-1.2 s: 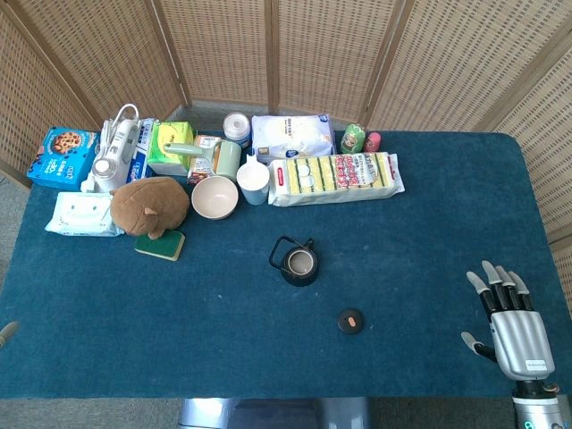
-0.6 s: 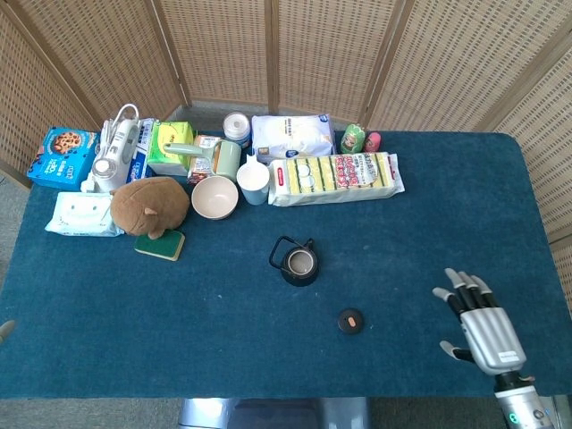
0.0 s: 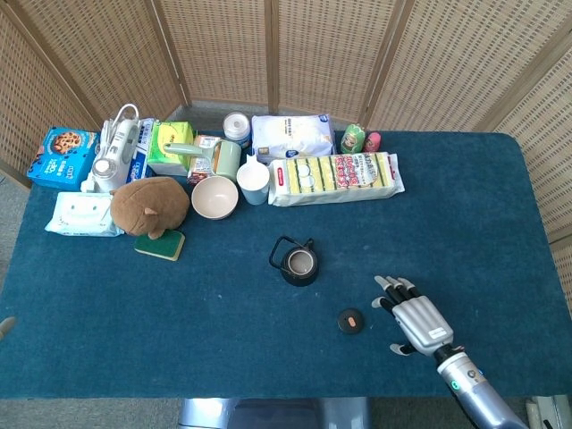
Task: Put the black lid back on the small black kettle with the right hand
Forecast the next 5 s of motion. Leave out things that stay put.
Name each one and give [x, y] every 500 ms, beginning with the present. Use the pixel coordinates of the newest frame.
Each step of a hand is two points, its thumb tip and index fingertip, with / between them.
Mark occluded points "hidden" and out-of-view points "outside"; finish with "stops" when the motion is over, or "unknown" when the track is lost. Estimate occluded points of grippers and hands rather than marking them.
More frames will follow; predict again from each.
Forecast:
round black kettle lid: [350, 321] [350, 321] [350, 321] [350, 321] [351, 322] [350, 324] [348, 325] [341, 315] [327, 290] [307, 262] [299, 262]
right robot hand: [391, 347]/[374, 305] [372, 342]/[355, 302] [364, 343]/[347, 305] [359, 342]/[344, 305] [358, 342]/[343, 308] [355, 341]/[342, 310] [352, 340]/[340, 311] [345, 331]/[334, 301] [330, 306]/[319, 276] [311, 278]/[301, 248] [302, 278]/[294, 248]

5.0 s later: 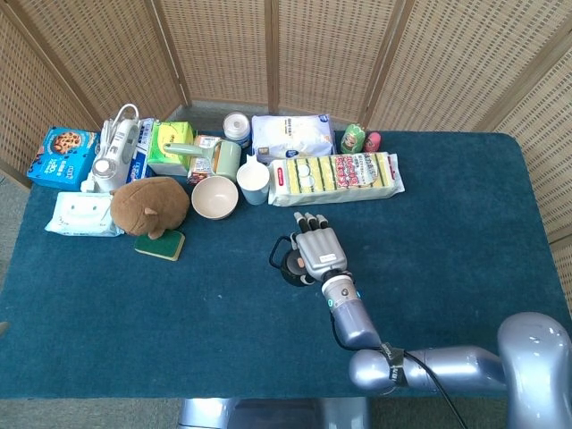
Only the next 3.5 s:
right robot hand: [302, 278]/[294, 248] [297, 276]/[289, 246] [301, 275]/[293, 246] [305, 274]/[296, 245] [305, 274]/[297, 242] [317, 274]/[307, 234] [358, 273]/[356, 210] [435, 274]/[446, 212]

